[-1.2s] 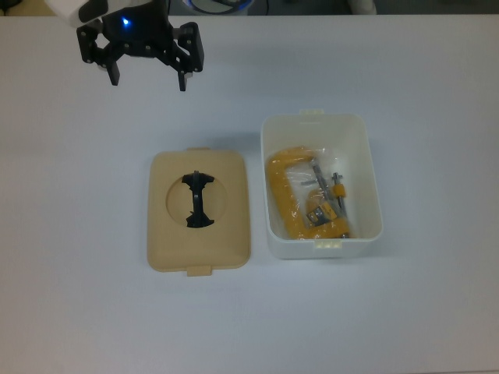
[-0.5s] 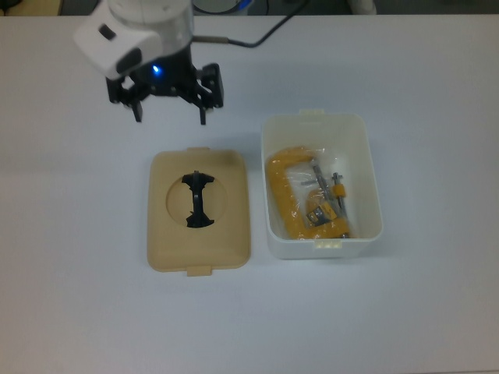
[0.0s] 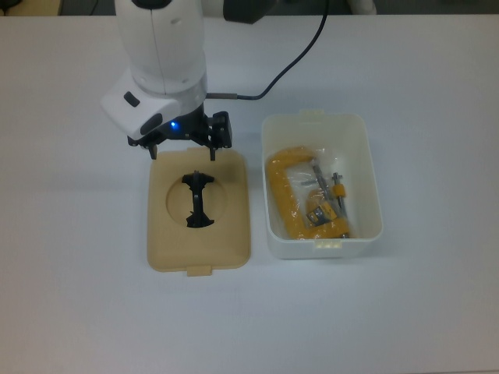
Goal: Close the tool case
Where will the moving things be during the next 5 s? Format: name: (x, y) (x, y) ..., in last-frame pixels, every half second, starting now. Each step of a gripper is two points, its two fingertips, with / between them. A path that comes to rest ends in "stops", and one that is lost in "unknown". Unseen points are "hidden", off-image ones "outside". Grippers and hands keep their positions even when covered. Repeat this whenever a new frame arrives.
tan lid with black handle: (199, 210) (199, 210) (199, 210) (199, 210) (199, 210) (184, 210) (161, 183) (198, 174) (251, 170) (294, 166) (310, 165)
gripper: (158, 156)/(211, 157) (170, 179)/(219, 180) (173, 189)/(220, 190) (184, 191)/(211, 193) (191, 194)/(202, 194) (182, 190)/(188, 191) (159, 159)/(165, 159) (195, 149)/(202, 150) (255, 144)/(261, 144) (294, 141)/(300, 141) (311, 139)/(318, 139)

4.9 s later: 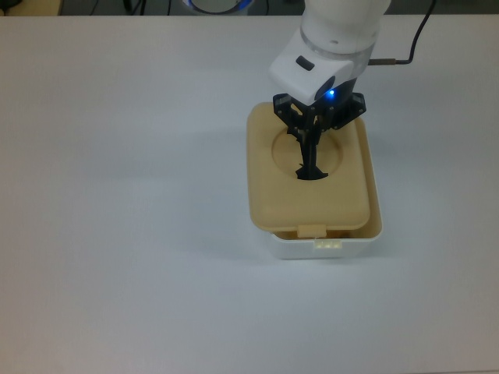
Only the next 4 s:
tan lid with black handle: (307, 165) (318, 164) stops
gripper: (308, 140)/(314, 140) (319, 141)/(326, 141) (309, 140)/(343, 140) (296, 121)/(351, 122) (256, 74)/(314, 78) (152, 70)/(210, 80) (91, 60)/(148, 75) (85, 59)/(142, 74) (71, 55)/(128, 72)

